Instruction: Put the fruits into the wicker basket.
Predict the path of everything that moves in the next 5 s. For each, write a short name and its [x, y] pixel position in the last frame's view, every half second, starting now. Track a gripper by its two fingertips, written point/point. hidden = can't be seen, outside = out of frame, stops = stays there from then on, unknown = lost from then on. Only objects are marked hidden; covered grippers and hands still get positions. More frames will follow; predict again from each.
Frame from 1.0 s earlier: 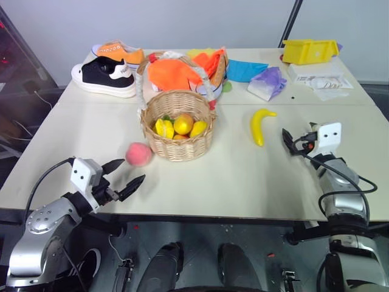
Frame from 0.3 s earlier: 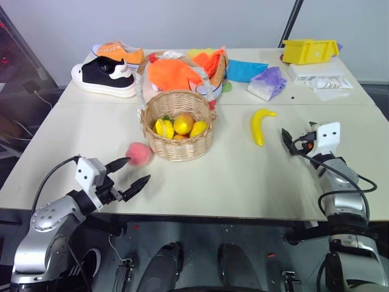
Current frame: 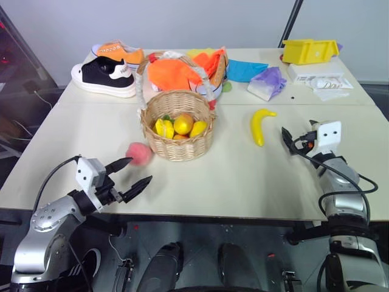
yellow banana: [258, 125] [258, 125] [258, 125] [258, 125] [258, 125] [262, 123] [246, 151] [190, 128] [179, 102] [176, 112] [173, 122]
left gripper: [133, 158]/[153, 176] [137, 150]/[157, 171] [139, 147]/[157, 169] [141, 147]/[160, 170] [145, 147]/[163, 169] [147, 146]/[165, 169] [143, 146]/[162, 168] [142, 146]/[161, 167] [137, 147]/[158, 167] [127, 151]/[149, 168] [117, 155]/[140, 170]
right gripper: [282, 127]/[309, 120] [265, 137]/[291, 127] [253, 142]/[280, 132] [249, 138]/[274, 129] [247, 132]/[269, 125] [255, 130]/[267, 126] [247, 167]/[258, 157] [196, 147]/[205, 135] [190, 121]/[200, 109] [215, 138]/[228, 122] [241, 155]/[256, 134]

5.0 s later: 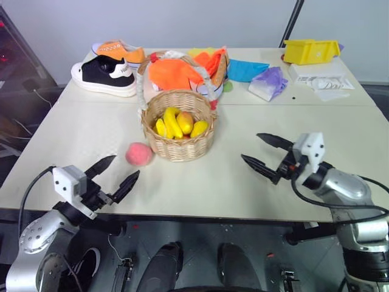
yellow banana: [173, 122] [175, 121] [176, 121] [177, 121] [176, 121] [175, 121] [172, 122] [171, 122] [182, 120] [239, 112] [325, 113]
pink peach: [139, 154] [141, 153] [143, 153] [147, 138] [150, 103] [175, 104] [181, 111] [181, 113] [194, 113] [264, 112] [343, 126]
wicker basket: [178, 119] [181, 119] [182, 119] [184, 119] [183, 119] [182, 119] [179, 119] [178, 119] [189, 118] [249, 109] [334, 116]
left gripper: [117, 155]/[140, 170] [112, 145]/[137, 155] [124, 142]/[148, 149] [135, 128]/[160, 134] [138, 97]/[169, 100] [165, 99]/[196, 101] [148, 105]/[173, 119] [106, 136]/[131, 152] [107, 139]/[131, 156] [143, 124]/[161, 144] [187, 125]/[197, 148]
right gripper: [241, 155]/[256, 134] [232, 179]/[239, 151] [221, 182]/[227, 152] [218, 168]/[227, 141] [222, 143]/[236, 120] [220, 128]/[237, 108] [216, 120]/[235, 103] [202, 110]/[219, 98] [217, 102]/[227, 99] [283, 99]/[293, 97] [372, 117]/[384, 114]

